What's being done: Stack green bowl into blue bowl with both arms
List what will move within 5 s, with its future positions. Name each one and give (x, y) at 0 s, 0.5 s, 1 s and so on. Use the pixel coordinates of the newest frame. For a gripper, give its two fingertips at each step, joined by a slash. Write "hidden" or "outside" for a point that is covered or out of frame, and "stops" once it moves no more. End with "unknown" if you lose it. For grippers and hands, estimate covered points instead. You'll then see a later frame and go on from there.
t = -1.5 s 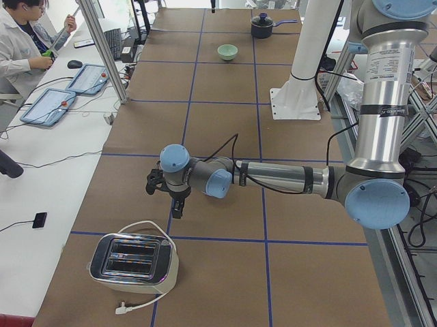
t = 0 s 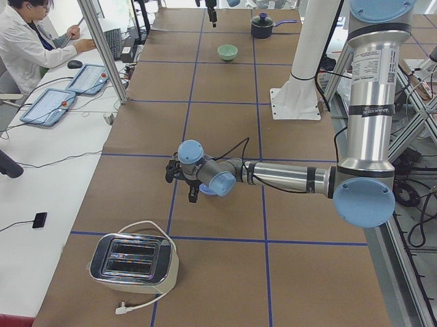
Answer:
blue bowl: (210, 185) (210, 185) (210, 185) (208, 180) (203, 165) (198, 149) (195, 132) (201, 110) (205, 101) (208, 100) (210, 98)
robot's left gripper: (195, 199)/(198, 180) (202, 203)/(206, 184) (206, 203)/(209, 186) (210, 200)/(213, 186) (212, 196)/(212, 192) (207, 179)/(207, 179) (200, 138)/(200, 138) (208, 115)/(207, 114) (212, 107)/(212, 106) stops
robot's right gripper: (214, 27)/(211, 21) (216, 33)/(212, 28) (220, 38)/(216, 34) (224, 44)/(219, 40) (224, 46)/(219, 41) (224, 46)/(219, 42) (224, 47)/(219, 42) (224, 48)/(219, 44) (223, 49)/(219, 46) stops

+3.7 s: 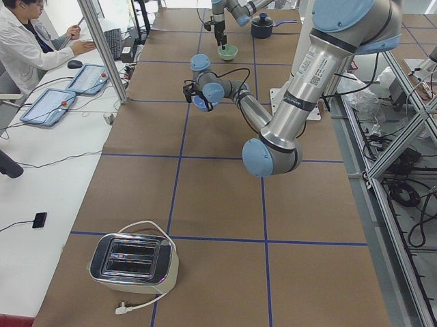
green bowl: (227, 52) (227, 52) (227, 52) (227, 52) (225, 53) (222, 53) (212, 48) (210, 58) (212, 73) (214, 87) (212, 91)
robot's left gripper: (210, 110)/(210, 110) (213, 105)/(213, 105) (214, 106)/(214, 105) (214, 105)/(214, 105) (214, 106)/(212, 98) (202, 104)/(200, 91) (189, 114)/(188, 100) (174, 133)/(176, 117) (167, 152)/(173, 136) (167, 159)/(173, 143) (166, 161)/(173, 145)
robot's right gripper: (223, 49)/(219, 45) (223, 49)/(220, 47) (222, 49)/(221, 48) (221, 49)/(221, 48) (221, 49)/(221, 48) (218, 49)/(218, 48) (209, 43)/(209, 43) (204, 51)/(204, 51) (210, 71)/(210, 70) (212, 82)/(212, 82) (211, 85)/(211, 85)

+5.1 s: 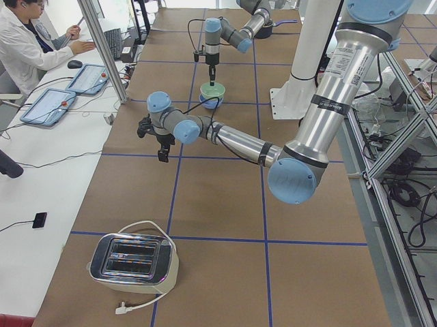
robot's left gripper: (166, 161)/(173, 145) (166, 162)/(173, 146) (166, 161)/(173, 146) (167, 161)/(173, 146) (167, 161)/(173, 145) (166, 161)/(173, 145) (166, 161)/(173, 145) (164, 162)/(170, 146) (151, 175)/(160, 158) (154, 207)/(163, 186) (163, 218)/(170, 195)
robot's right gripper: (211, 85)/(211, 85) (210, 85)/(210, 85) (208, 86)/(208, 85) (209, 86)/(209, 86) (209, 87)/(209, 86) (208, 86)/(207, 80) (197, 74)/(197, 69) (195, 56)/(194, 53) (191, 39)/(190, 35) (197, 21)/(198, 16) (210, 8)/(210, 1)

